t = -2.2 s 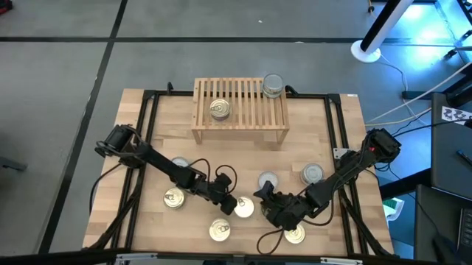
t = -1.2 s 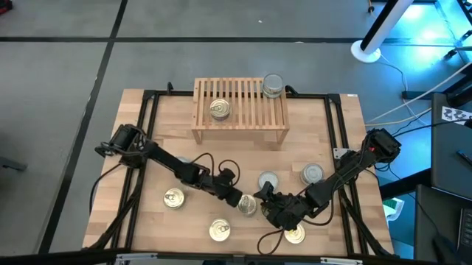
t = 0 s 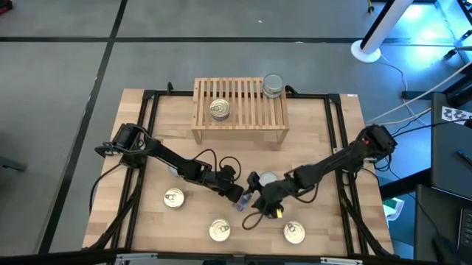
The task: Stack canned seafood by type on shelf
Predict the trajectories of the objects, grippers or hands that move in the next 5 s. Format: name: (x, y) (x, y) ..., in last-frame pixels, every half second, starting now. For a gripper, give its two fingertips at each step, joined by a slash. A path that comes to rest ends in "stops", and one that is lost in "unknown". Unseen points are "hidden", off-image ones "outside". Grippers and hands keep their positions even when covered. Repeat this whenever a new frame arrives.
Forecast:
gold-lidded purple can: (243, 200) (243, 200) (242, 200) (242, 201) (240, 202) (240, 203) (236, 199) (228, 175) (221, 136) (218, 113) (218, 108)
robot's left gripper: (239, 195)/(239, 195) (238, 195)/(238, 195) (237, 196)/(237, 196) (234, 195)/(234, 195) (232, 195)/(232, 195) (227, 193)/(227, 193) (225, 187)/(225, 187) (219, 160)/(219, 161) (214, 141)/(214, 141) (221, 129)/(221, 129) (223, 120)/(223, 120)
robot's right gripper: (252, 205)/(243, 194) (249, 206)/(241, 195) (247, 204)/(240, 192) (247, 204)/(239, 192) (244, 205)/(237, 194) (245, 206)/(239, 197) (243, 203)/(238, 195) (233, 177)/(230, 170) (227, 134)/(225, 128) (223, 114)/(222, 107) (222, 110)/(220, 103)

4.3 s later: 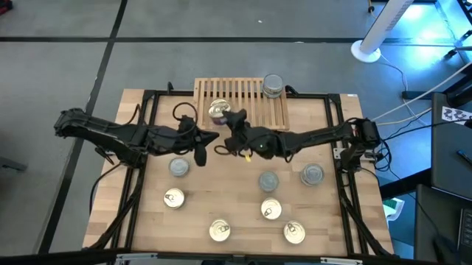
gold-lidded purple can: (218, 115) (218, 110) (218, 106) stops
robot's left gripper: (220, 134)/(220, 134) (222, 122)/(223, 122) (223, 117)/(223, 118) stops
robot's right gripper: (225, 118)/(224, 112) (223, 108)/(222, 101) (220, 109)/(219, 103) (222, 108)/(221, 101) (222, 109)/(220, 102) (221, 109)/(219, 103) (221, 109)/(220, 103) (221, 109)/(219, 103) (222, 110)/(221, 104) stops

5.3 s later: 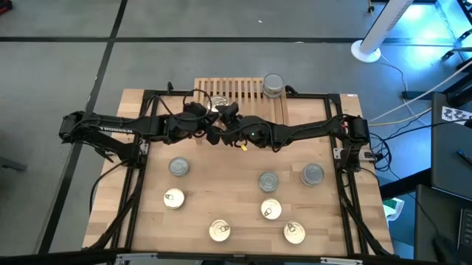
robot's left gripper: (219, 115)/(219, 115) (213, 114)/(213, 114) (211, 116)/(211, 116) (212, 131)/(212, 131) (220, 149)/(220, 149) (246, 176)/(246, 176) (256, 191)/(256, 191) (271, 210)/(271, 211) (271, 204)/(269, 211) (265, 207)/(261, 213) (264, 207)/(260, 212)
robot's right gripper: (219, 116)/(216, 107) (217, 118)/(214, 109) (215, 125)/(211, 116) (225, 136)/(223, 126) (262, 157)/(261, 142) (289, 178)/(290, 161) (290, 203)/(289, 187) (287, 209)/(284, 193) (285, 211)/(281, 194) (284, 218)/(280, 202) (283, 218)/(279, 202)

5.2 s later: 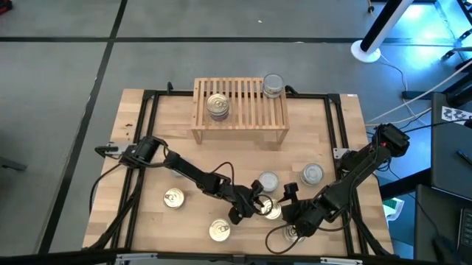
gold-lidded purple can: (271, 208) (270, 208) (269, 205) (268, 205) (266, 201) (263, 196) (261, 196) stops
robot's right gripper: (283, 218)/(279, 202) (285, 220)/(280, 204) (287, 220)/(282, 205) (285, 209)/(281, 194) (284, 209)/(279, 195) (281, 207)/(275, 194) (278, 205)/(274, 192) (274, 205)/(274, 189) (272, 212)/(275, 197) (266, 210)/(271, 197) (260, 203)/(267, 190)

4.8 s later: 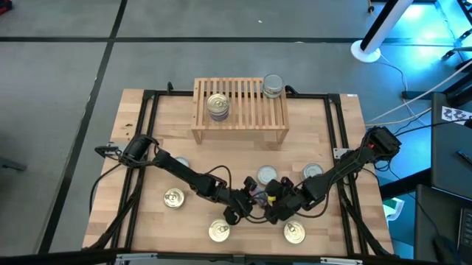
gold-lidded purple can: (259, 197) (257, 194) (258, 192) (259, 191) (259, 189) (259, 186) (260, 166) (256, 146) (250, 134) (244, 122) (243, 115)
robot's left gripper: (256, 203)/(256, 203) (256, 203)/(256, 203) (256, 200)/(256, 200) (257, 198)/(257, 198) (256, 198)/(256, 198) (254, 206)/(254, 206) (250, 195)/(249, 195) (241, 158)/(241, 158) (240, 132)/(240, 133) (240, 128)/(240, 129) (244, 126)/(244, 126)
robot's right gripper: (262, 206)/(268, 194) (258, 203)/(265, 191) (256, 200)/(264, 188) (257, 197)/(264, 185) (257, 196)/(263, 186) (259, 195)/(264, 187) (263, 176)/(268, 169) (257, 132)/(260, 128) (251, 120)/(255, 120) (247, 117)/(251, 118) (246, 114)/(251, 116)

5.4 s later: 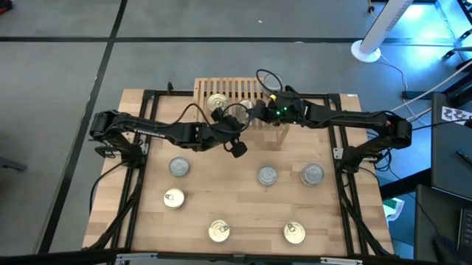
robot's left gripper: (244, 125)/(245, 125) (244, 125)/(245, 125) (244, 125)/(245, 125) (244, 125)/(245, 125) (244, 126)/(244, 126) (244, 126)/(244, 126) (244, 126)/(244, 126) (246, 142)/(246, 142) (244, 170)/(244, 170) (235, 187)/(235, 188) (206, 175)/(206, 175)
robot's right gripper: (247, 111)/(253, 114) (249, 110)/(254, 113) (248, 110)/(254, 113) (247, 108)/(255, 112) (247, 112)/(255, 115) (251, 115)/(259, 117) (260, 115)/(268, 115) (275, 123)/(282, 119) (287, 162)/(290, 152) (279, 190)/(281, 176) (258, 199)/(257, 183)

